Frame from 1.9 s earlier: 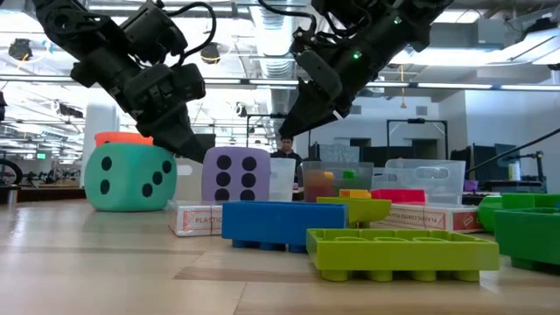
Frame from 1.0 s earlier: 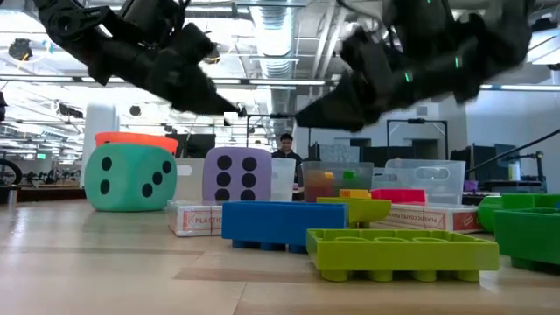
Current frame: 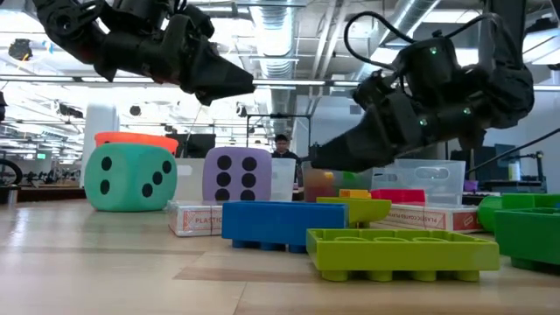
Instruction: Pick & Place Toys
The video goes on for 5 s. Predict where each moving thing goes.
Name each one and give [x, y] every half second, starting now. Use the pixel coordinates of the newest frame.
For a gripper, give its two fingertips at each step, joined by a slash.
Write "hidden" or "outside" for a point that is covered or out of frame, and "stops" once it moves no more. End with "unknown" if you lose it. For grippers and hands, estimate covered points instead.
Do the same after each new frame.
purple foam die: [236, 178] [236, 178] [236, 178] [236, 178] [236, 178] [236, 177] [236, 176] [236, 174] [226, 176] [221, 177] [222, 177]
robot's left gripper: [254, 89]/[252, 80] [254, 90]/[252, 80] [254, 89]/[252, 80] [253, 92]/[252, 81] [251, 98]/[250, 87] [251, 95]/[249, 84] [251, 93]/[248, 81] [251, 93]/[248, 81] [247, 103]/[245, 90] [237, 114]/[235, 94] [207, 150]/[209, 129]
robot's right gripper: [315, 152]/[311, 164] [299, 157]/[300, 166] [292, 151]/[299, 154] [285, 147]/[298, 151] [287, 153]/[294, 157] [279, 136]/[284, 147] [270, 140]/[276, 149] [247, 166]/[255, 171] [247, 183]/[253, 184] [253, 195]/[265, 187] [255, 199]/[263, 188]

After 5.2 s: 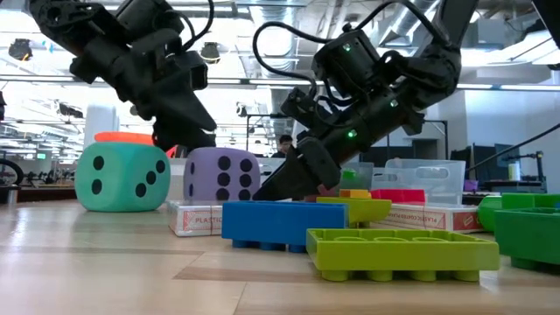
teal foam die: [123, 177] [123, 177] [123, 177] [119, 176] [116, 174] [112, 176] stops
robot's left gripper: [211, 154]/[212, 138] [219, 149]/[217, 142] [214, 146]/[208, 139] [195, 169]/[193, 166] [191, 173]/[194, 174] [189, 171]/[194, 174] [205, 116]/[211, 111] [230, 126]/[237, 119] [237, 154]/[244, 148] [239, 163]/[245, 158] [239, 163]/[243, 157]
robot's right gripper: [254, 198]/[263, 188] [253, 196]/[262, 185] [255, 199]/[263, 187] [255, 199]/[263, 188] [255, 199]/[263, 188] [258, 201]/[271, 186] [260, 199]/[276, 183] [262, 188]/[280, 171] [263, 189]/[280, 172] [262, 189]/[280, 172] [268, 202]/[281, 184]

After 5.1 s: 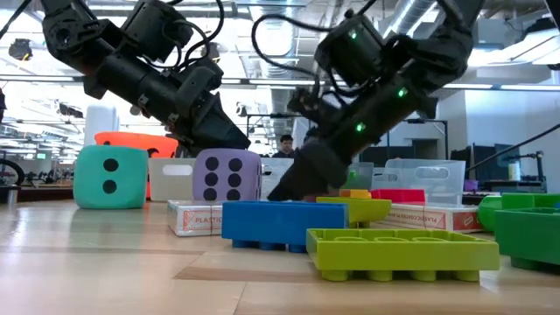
purple foam die: [227, 178] [226, 177] [226, 177] [226, 177] [226, 177] [226, 177] [207, 176] [208, 176] [208, 176] [211, 176] [218, 175]
robot's left gripper: [239, 163]/[243, 157] [242, 157]/[244, 148] [243, 156]/[245, 147] [245, 153]/[248, 143] [246, 151]/[248, 142] [246, 150]/[249, 141] [246, 151]/[248, 142] [253, 115]/[255, 102] [185, 137]/[186, 128] [186, 160]/[187, 157] [187, 160]/[189, 157]
robot's right gripper: [270, 199]/[281, 183] [260, 143]/[272, 143] [252, 136]/[269, 142] [250, 134]/[267, 145] [252, 137]/[265, 150] [250, 146]/[262, 161] [228, 157]/[244, 168] [230, 164]/[246, 173] [233, 168]/[248, 176] [234, 169]/[247, 174] [236, 173]/[246, 172]

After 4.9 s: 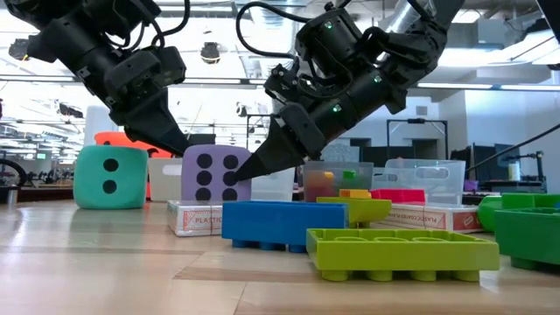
purple foam die: [216, 176] [226, 173] [227, 171] [245, 178] [241, 176] stops
robot's left gripper: [188, 159]/[189, 156] [194, 155]/[195, 152] [194, 154]/[195, 151] [195, 153]/[196, 150] [195, 153]/[196, 150] [197, 152]/[199, 149] [203, 171]/[206, 170] stops
robot's right gripper: [236, 173]/[246, 172] [235, 158]/[249, 166] [243, 152]/[253, 154] [246, 159]/[258, 154] [245, 156]/[253, 155] [246, 158]/[255, 156] [246, 158]/[254, 155] [249, 156]/[261, 151] [255, 153]/[269, 153] [255, 153]/[265, 155] [260, 159]/[270, 159]

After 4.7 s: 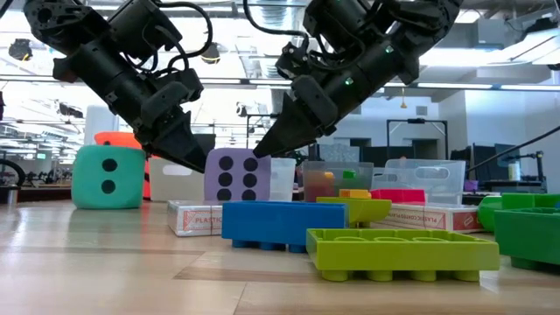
robot's left gripper: [207, 170]/[209, 168] [207, 170]/[209, 168] [206, 170]/[209, 168] [207, 170]/[210, 167] [206, 171]/[208, 169] [206, 172]/[207, 169] [206, 172]/[207, 169] [206, 172]/[208, 169] [206, 172]/[208, 169] [206, 171]/[208, 168] [215, 162]/[217, 157]
robot's right gripper: [255, 153]/[266, 155] [264, 164]/[273, 164] [266, 161]/[266, 164] [267, 163]/[269, 166] [267, 164]/[270, 167] [255, 149]/[260, 154] [256, 140]/[256, 153] [255, 139]/[256, 153] [252, 140]/[257, 152] [255, 143]/[258, 155] [256, 143]/[257, 155]

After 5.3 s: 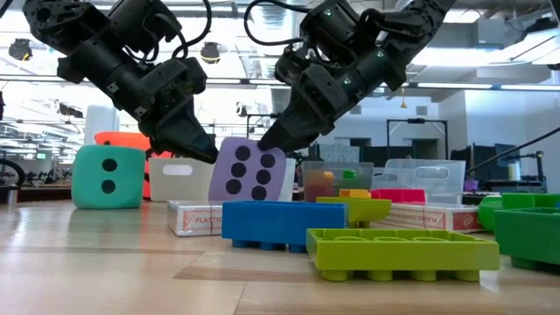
purple foam die: [248, 171] [250, 170] [249, 169] [248, 168] [248, 160] [249, 122] [250, 95] [253, 111] [256, 126] [258, 143] [260, 160]
robot's left gripper: [216, 161]/[218, 157] [216, 161]/[218, 157] [217, 160]/[219, 156] [217, 160]/[219, 156] [228, 137]/[229, 132] [213, 64]/[214, 56] [202, 49]/[202, 42] [196, 65]/[195, 59] stops
robot's right gripper: [260, 148]/[261, 159] [267, 156]/[267, 165] [273, 158]/[269, 169] [268, 155]/[266, 165] [268, 152]/[267, 163] [264, 137]/[269, 145] [261, 81]/[278, 87] [265, 114]/[277, 119] [260, 122]/[273, 125] stops

